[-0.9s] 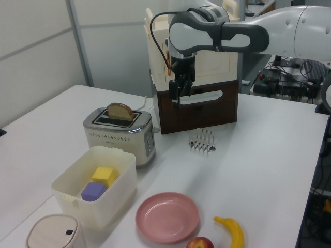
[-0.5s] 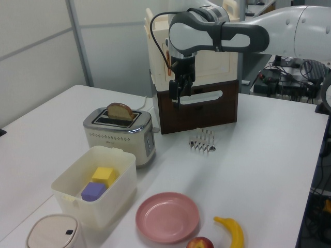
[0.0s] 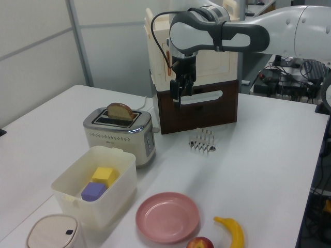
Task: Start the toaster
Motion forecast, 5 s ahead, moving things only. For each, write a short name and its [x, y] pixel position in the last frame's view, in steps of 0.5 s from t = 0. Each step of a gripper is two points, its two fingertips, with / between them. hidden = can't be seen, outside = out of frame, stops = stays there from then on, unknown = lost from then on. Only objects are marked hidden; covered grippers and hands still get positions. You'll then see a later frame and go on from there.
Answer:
toaster lever: [156, 130] [156, 130] [156, 130] [156, 130] [156, 130] [156, 130] [156, 132] [157, 138] [157, 141] [157, 137] [156, 131]
slice of bread: [121, 115] [121, 115] [121, 115] [121, 115] [121, 115] [121, 115] [121, 117] [122, 122] [123, 125] [122, 122] [121, 116]
gripper: [189, 96]/[178, 107] [194, 102]/[191, 105] [192, 104]/[192, 104] [176, 107]/[176, 107] [166, 116]/[166, 116] [159, 123]/[158, 124] [154, 130]/[154, 130] [156, 136]/[155, 136] [157, 141]/[157, 141] [157, 133]/[157, 133] [163, 116]/[161, 118]

